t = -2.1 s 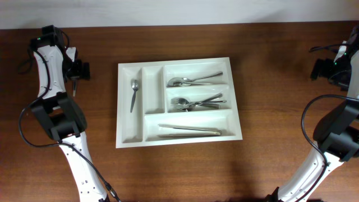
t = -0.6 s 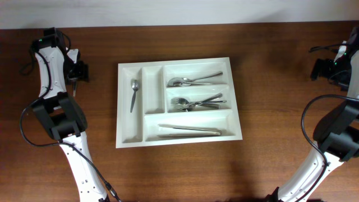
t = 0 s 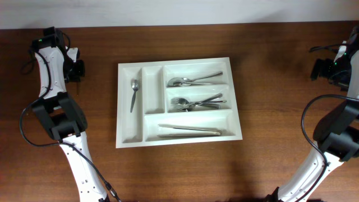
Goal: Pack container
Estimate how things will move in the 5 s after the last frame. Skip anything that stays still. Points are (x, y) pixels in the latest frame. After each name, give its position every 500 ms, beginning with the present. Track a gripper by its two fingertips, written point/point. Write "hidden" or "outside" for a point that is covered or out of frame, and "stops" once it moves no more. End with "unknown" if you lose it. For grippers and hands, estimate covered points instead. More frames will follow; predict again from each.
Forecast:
small metal teaspoon: (77, 77) (76, 80) (93, 87) (110, 95) (121, 100) (128, 104) (135, 107) stops
robot's left gripper: (81, 81)/(81, 81) (80, 84)/(80, 84) (99, 64)/(99, 64) (115, 92)/(115, 92) (131, 99)/(131, 99) (127, 104)/(136, 102) (110, 91)/(126, 90) (78, 97)/(98, 94) (55, 153)/(86, 140) (56, 136)/(86, 125) (53, 147)/(81, 136)

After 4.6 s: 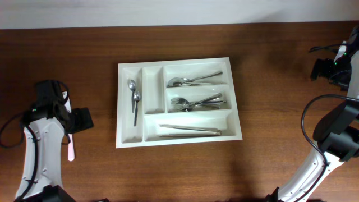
pale pink plastic knife: (70, 137) (70, 137) (70, 137) (71, 137) (73, 137) (87, 122) (109, 98) (131, 73) (141, 72) (147, 77) (152, 82)
robot's left gripper: (57, 133)/(86, 123) (53, 148)/(81, 138) (60, 146)/(86, 138) (64, 144)/(85, 139) (73, 142)/(77, 141) (78, 140)/(80, 139) (81, 102)/(83, 101) (129, 75)/(131, 75) (142, 72)/(144, 72) (154, 84)/(156, 84) (150, 86)/(152, 86)

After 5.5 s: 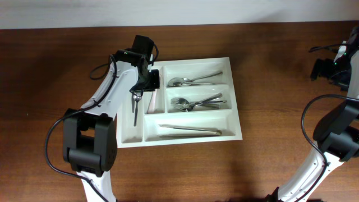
robot's left gripper: (149, 88)/(153, 87) (135, 75)/(160, 73) (98, 59)/(130, 59) (61, 87)/(100, 82) (61, 147)/(99, 133) (57, 165)/(94, 156) (62, 167)/(100, 160) (84, 129)/(119, 130) (85, 128)/(118, 128) (83, 126)/(115, 125) (90, 128)/(121, 130)

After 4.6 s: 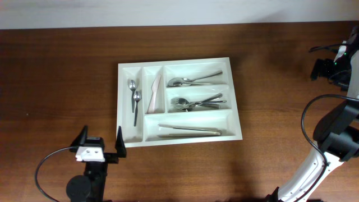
robot's right gripper: (314, 79)/(340, 88) (314, 79)/(340, 88) (314, 79)/(340, 88) (314, 79)/(340, 88) (314, 79)/(340, 88) (314, 79)/(340, 88) (318, 66)/(345, 76) (322, 26)/outside (287, 88)/(329, 89) (271, 112)/(310, 107) (259, 119)/(294, 114)

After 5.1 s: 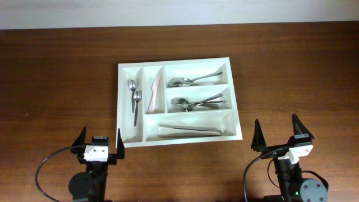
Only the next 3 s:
robot's right gripper: (258, 120)/(292, 114) (251, 122)/(282, 117) (247, 126)/(276, 121) stops

